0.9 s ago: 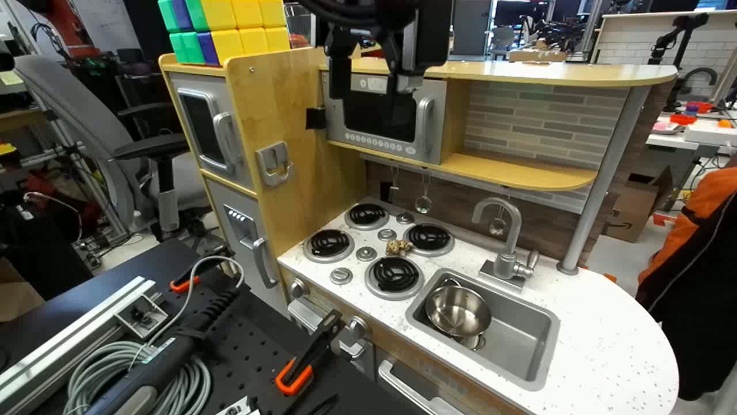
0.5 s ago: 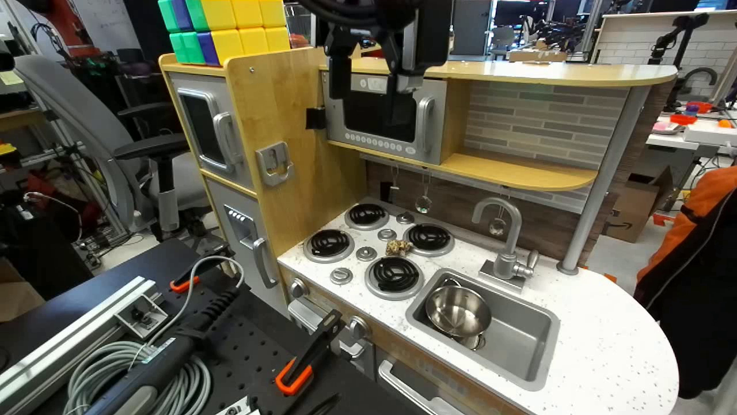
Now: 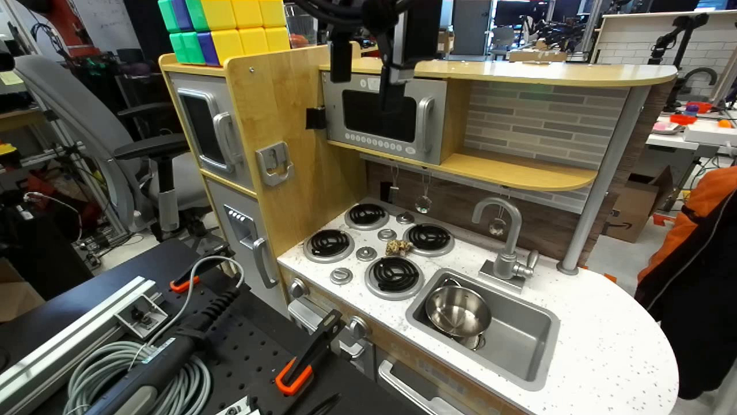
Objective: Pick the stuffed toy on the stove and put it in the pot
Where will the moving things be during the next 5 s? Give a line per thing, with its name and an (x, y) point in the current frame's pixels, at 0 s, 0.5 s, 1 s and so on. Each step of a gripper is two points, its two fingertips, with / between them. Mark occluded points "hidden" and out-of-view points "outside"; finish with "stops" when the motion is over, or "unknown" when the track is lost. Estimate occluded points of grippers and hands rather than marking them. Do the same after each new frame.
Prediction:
gripper: (387, 110)/(342, 83) (408, 119)/(372, 86) (394, 175)/(361, 143) (391, 194)/(361, 162) (388, 238)/(367, 210) (396, 247)/(377, 222) (396, 253)/(378, 228) (399, 261)/(385, 238) (401, 260)/(390, 238) (408, 260)/(399, 244) (408, 252)/(406, 247)

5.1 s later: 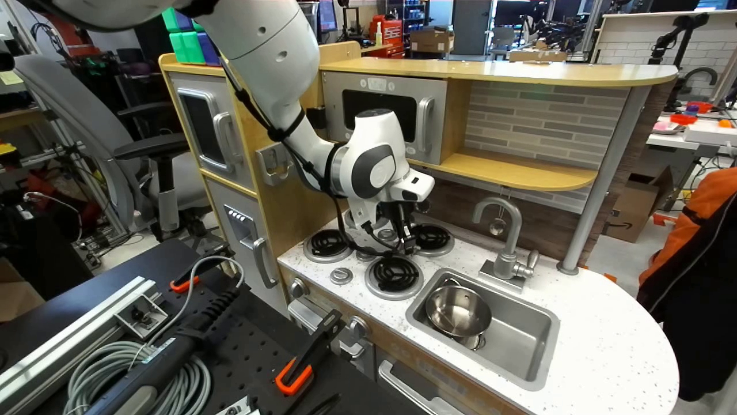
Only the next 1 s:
small brown spotted stuffed toy: (405, 243) (429, 251) (452, 274)
gripper: (409, 252)/(407, 248) (430, 256)/(428, 252) (470, 280)/(468, 275)

